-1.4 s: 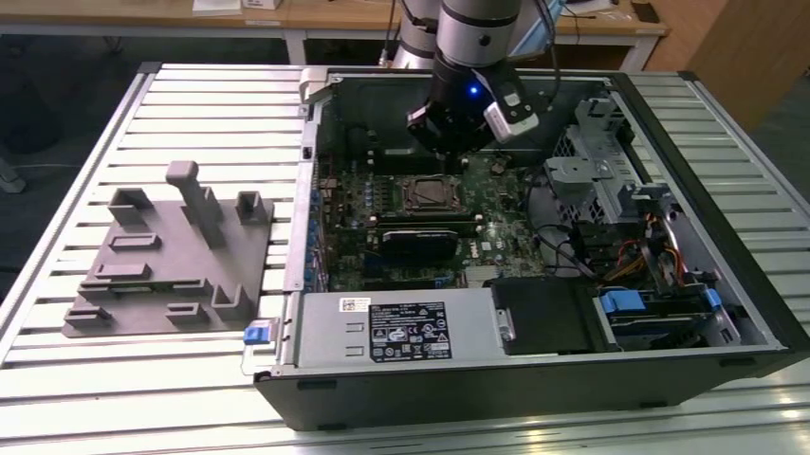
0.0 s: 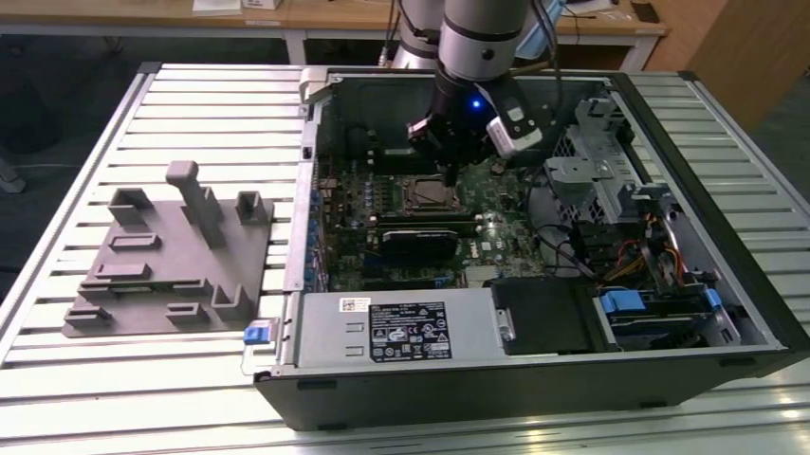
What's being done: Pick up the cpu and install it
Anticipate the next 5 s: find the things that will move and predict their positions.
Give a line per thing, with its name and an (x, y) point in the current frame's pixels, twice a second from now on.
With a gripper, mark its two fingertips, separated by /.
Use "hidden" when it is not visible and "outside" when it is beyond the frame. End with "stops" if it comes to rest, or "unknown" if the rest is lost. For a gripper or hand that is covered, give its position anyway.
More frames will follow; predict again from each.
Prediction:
gripper: (447, 188)/(447, 188) (446, 190)/(446, 190) (446, 191)/(446, 191) (446, 195)/(445, 195) (440, 197)/(439, 197) (439, 200)/(438, 200) (432, 202)/(431, 202) (424, 203)/(423, 203) (423, 205)/(422, 205) stops

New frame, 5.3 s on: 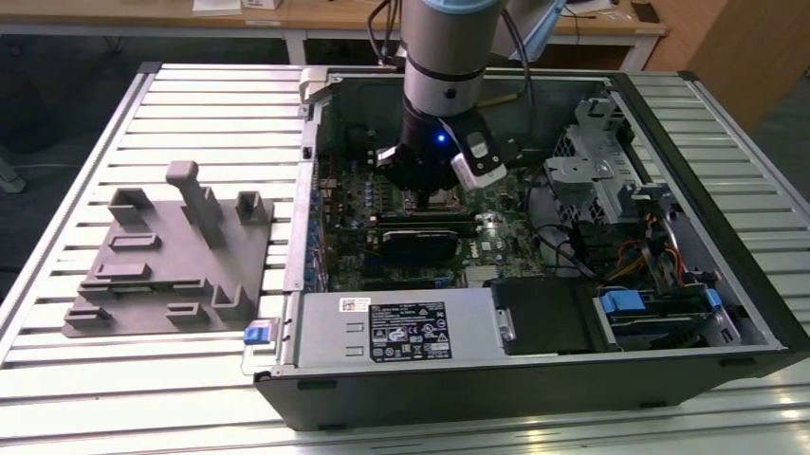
gripper: (420, 211)/(420, 211) (419, 215)/(419, 215) (417, 214)/(417, 214) (413, 214)/(412, 214) (410, 216)/(410, 216) stops

